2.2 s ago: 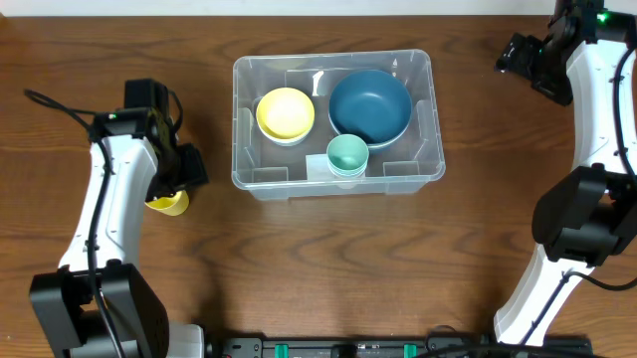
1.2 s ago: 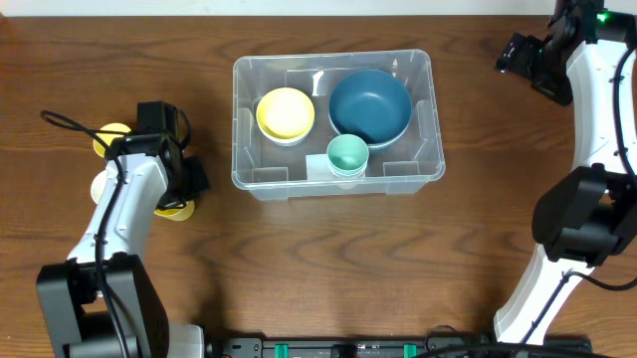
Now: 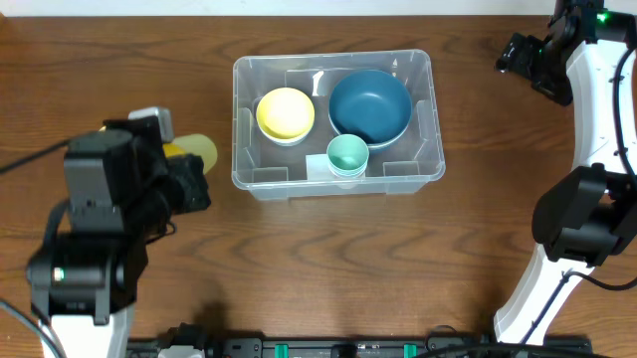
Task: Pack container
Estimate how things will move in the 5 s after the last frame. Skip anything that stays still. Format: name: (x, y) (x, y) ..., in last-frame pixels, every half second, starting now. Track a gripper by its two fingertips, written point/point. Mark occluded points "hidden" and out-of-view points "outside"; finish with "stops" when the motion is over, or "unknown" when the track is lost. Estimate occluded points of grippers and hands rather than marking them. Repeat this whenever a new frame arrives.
yellow cup: (190, 156) (220, 130) (252, 132) (265, 155) (267, 173) stops
robot's left gripper: (196, 160)/(197, 160) (228, 116)/(229, 116) (258, 132)/(259, 132) (280, 147)/(281, 147) (280, 170)/(282, 170) (268, 162)/(289, 165) (195, 96)/(229, 94) (88, 100)/(117, 86) (113, 119)/(138, 108) (117, 132)/(139, 121) (142, 140)/(143, 140)

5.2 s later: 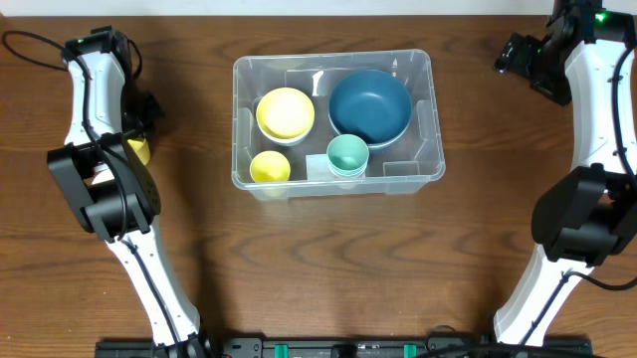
yellow cup: (127, 146) hidden hidden hidden hidden (267, 167) stops
robot's left gripper: (147, 142)/(148, 141) (199, 81)/(200, 80) (285, 131)/(286, 131) (274, 158)/(276, 158) (272, 161)/(278, 162) (263, 160)/(279, 161) (184, 141)/(213, 137) (116, 177)/(144, 162) (121, 172)/(146, 156) (120, 182)/(142, 166) (126, 190)/(152, 171)

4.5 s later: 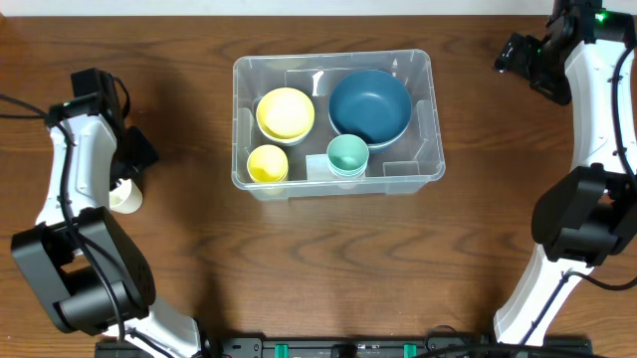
white cup: (116, 191) (116, 191) (131, 190) (140, 187) (141, 187) (141, 187) (141, 187) (139, 190) (135, 186) (132, 172) (138, 163)
robot's left gripper: (120, 182)/(142, 166) (126, 190)/(152, 171) (150, 184)/(152, 183) (162, 141)/(165, 139) (164, 139)/(170, 136) (153, 161)/(163, 156) (137, 175)/(152, 166) (144, 185)/(158, 178) (154, 186)/(154, 186) (145, 162)/(146, 162) (191, 143)/(192, 143)

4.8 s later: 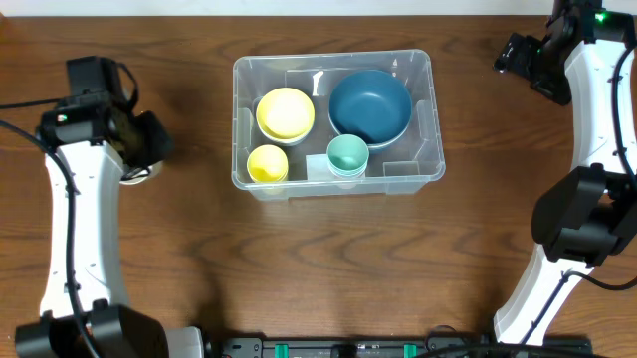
white cup: (138, 163) hidden hidden hidden hidden (266, 163) stops
robot's left gripper: (156, 153)/(157, 152) (230, 144)/(231, 144) (267, 157)/(268, 157) (248, 158)/(293, 170) (219, 156)/(274, 167) (159, 198)/(228, 217) (108, 269)/(183, 281) (74, 286)/(156, 284) (137, 188)/(202, 188) (173, 196)/(227, 196) (175, 202)/(226, 200)

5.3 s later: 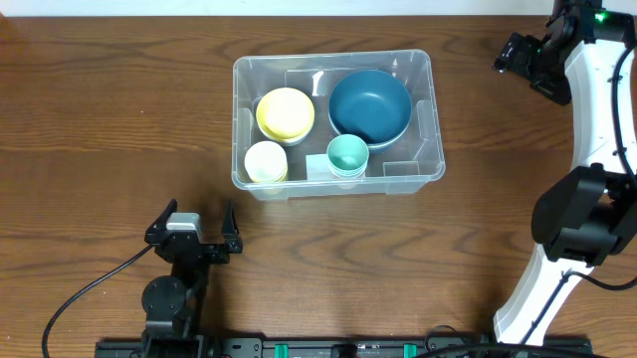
robot's right gripper: (501, 67)/(545, 91) (501, 67)/(545, 91) (493, 53)/(540, 76) (467, 24)/(533, 38) (500, 69)/(569, 82) (492, 145)/(555, 141) (470, 190)/(533, 178) (458, 195)/(517, 185) (448, 205)/(503, 193) stops

